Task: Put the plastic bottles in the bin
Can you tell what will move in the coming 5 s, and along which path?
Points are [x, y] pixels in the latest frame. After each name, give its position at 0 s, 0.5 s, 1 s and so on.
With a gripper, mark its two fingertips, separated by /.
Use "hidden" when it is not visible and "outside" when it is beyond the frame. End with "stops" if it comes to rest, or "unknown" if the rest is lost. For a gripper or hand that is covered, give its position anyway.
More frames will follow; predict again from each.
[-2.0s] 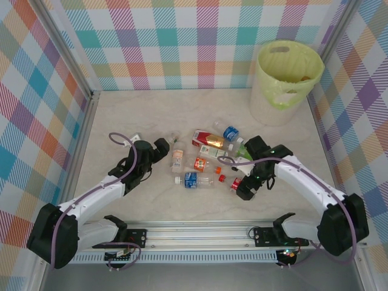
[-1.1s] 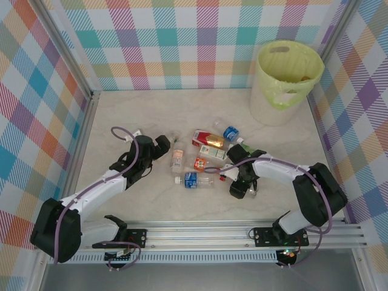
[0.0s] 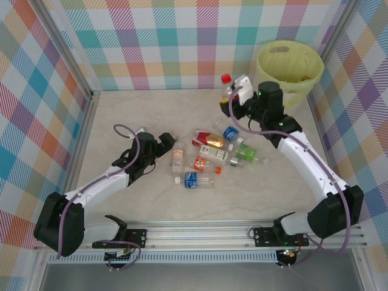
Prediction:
clear bottle with red cap and red label: [227, 97] [259, 50] [282, 37] hidden hidden hidden hidden hidden hidden hidden hidden
clear square bottle with pale label: [163, 148] [163, 148] [163, 148] [163, 148] [163, 148] [163, 148] [163, 148] [163, 148] [162, 147] [161, 142] [164, 133]
robot's left gripper: [153, 149]/[169, 138] [155, 152]/[170, 140] [155, 154]/[170, 141] [155, 154]/[169, 141] [151, 148]/[169, 139] [147, 139]/[168, 142] [150, 148]/[167, 153] [153, 150]/[167, 156] [154, 152]/[165, 157] [154, 151]/[164, 154] [157, 140]/[167, 142]
robot's right gripper: [222, 101]/[233, 92] [250, 45]/[264, 42] [273, 40]/[289, 41] [267, 50]/[290, 53] [261, 68]/[284, 69] [260, 98]/[282, 101] [261, 106]/[282, 110] [261, 106]/[282, 110] [261, 106]/[281, 113] [256, 106]/[274, 113] [242, 109]/[256, 116]

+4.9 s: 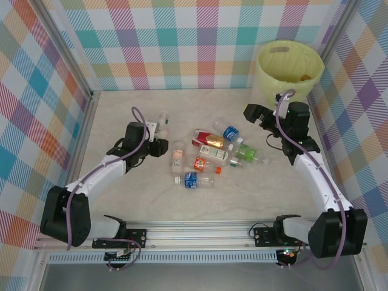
clear square bottle with pale label: [162, 133] [178, 132] [196, 133] [206, 135] [211, 135] [215, 132] [229, 109] [248, 68] [270, 45] hidden hidden
robot's left gripper: [155, 142]/[166, 143] [175, 141]/[184, 141] [194, 142]/[202, 145] [202, 145]/[210, 148] [204, 145]/[212, 148] [197, 135]/[213, 141] [174, 134]/[194, 138] [166, 135]/[186, 137] [165, 135]/[185, 136] [164, 135]/[183, 135] [160, 137]/[180, 136]
robot's right gripper: [245, 107]/[260, 113] [222, 119]/[233, 127] [207, 111]/[215, 118] [203, 117]/[211, 121] [206, 119]/[211, 121] [212, 112]/[217, 113] [231, 93]/[237, 95] [254, 45]/[261, 47] [295, 29]/[301, 35] [301, 27]/[309, 32] [293, 26]/[308, 34]

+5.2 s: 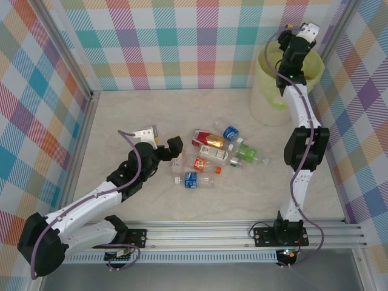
clear bottle with blue label: [227, 131] [227, 131] [227, 131] [227, 131] [228, 130] [230, 129] [232, 128] hidden hidden hidden [293, 52]
robot's left gripper: [157, 139]/[177, 136] [153, 144]/[172, 138] [154, 146]/[173, 139] [157, 148]/[175, 141] [156, 148]/[174, 141] [155, 147]/[173, 139] [155, 147]/[172, 139] stops
robot's right gripper: [292, 27]/[308, 35] [278, 37]/[298, 42] [248, 90]/[265, 84] [231, 117]/[244, 107] [223, 125]/[234, 116] [220, 131]/[229, 123] [222, 130]/[229, 124] [222, 107]/[230, 99] [225, 83]/[236, 74] [251, 34]/[266, 27] [280, 40]/[294, 35]

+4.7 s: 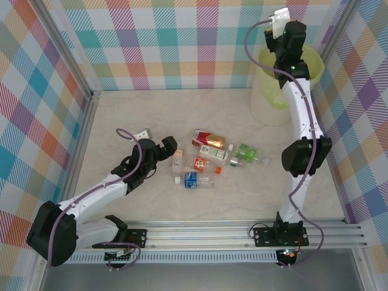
clear bottle with blue label: hidden [293, 52] [290, 63] [290, 67] [290, 71] [290, 75] stops
clear bottle with peach label: [178, 158] [178, 158] [178, 158] [178, 158] [178, 158] [178, 158] [177, 158] [176, 158] [181, 148] [195, 138] [207, 136]
robot's left gripper: [154, 148]/[171, 140] [152, 148]/[169, 140] [151, 149]/[168, 140] [151, 149]/[168, 140] [153, 151]/[171, 143] [162, 162]/[179, 157] [165, 167]/[180, 165] [166, 169]/[178, 169] [169, 157]/[180, 157] [195, 148]/[203, 149] [205, 147]/[213, 149]
robot's right gripper: [271, 29]/[287, 24] [282, 40]/[295, 34] [281, 44]/[298, 31] [269, 52]/[291, 40] [253, 84]/[277, 79] [246, 104]/[267, 103] [246, 104]/[267, 103] [244, 105]/[264, 104] [237, 107]/[253, 111] [214, 117]/[223, 122] [203, 123]/[210, 126]

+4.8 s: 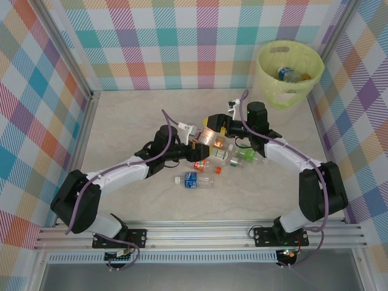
clear bottle with peach label: [207, 137] [208, 134] [209, 131] [214, 120] [232, 77] [259, 48] [283, 53] [292, 59] hidden hidden hidden
robot's left gripper: [204, 147]/[211, 150] [206, 146]/[213, 149] [201, 145]/[215, 148] [177, 136]/[195, 137] [163, 139]/[183, 137] [156, 143]/[175, 139] [155, 144]/[173, 140] [157, 146]/[175, 142] [156, 148]/[174, 143] [153, 154]/[171, 148] [154, 155]/[172, 147]
robot's right gripper: [204, 122]/[212, 126] [204, 124]/[209, 126] [206, 121]/[211, 123] [209, 107]/[216, 105] [222, 72]/[232, 70] [262, 26]/[274, 29] [298, 38]/[305, 48] [305, 42]/[315, 54] [304, 41]/[318, 55] [284, 47]/[301, 58] [266, 76]/[284, 81]

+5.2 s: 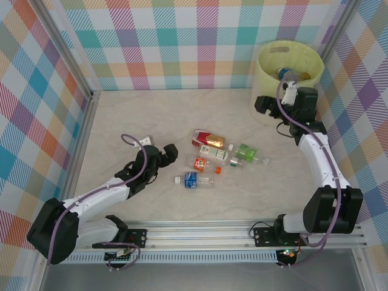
clear bottle with green label: [250, 155] [250, 155] [250, 155] [252, 153] [253, 144] [255, 121] [256, 97] hidden hidden hidden hidden
robot's right gripper: [258, 100]/[276, 103] [240, 141]/[257, 140] [240, 158]/[257, 152] [243, 153]/[255, 151] [247, 147]/[255, 145] [246, 133]/[255, 131] [263, 58]/[275, 56] [274, 38]/[290, 37] [254, 53]/[273, 50] [216, 119]/[227, 109] [204, 138]/[213, 127]

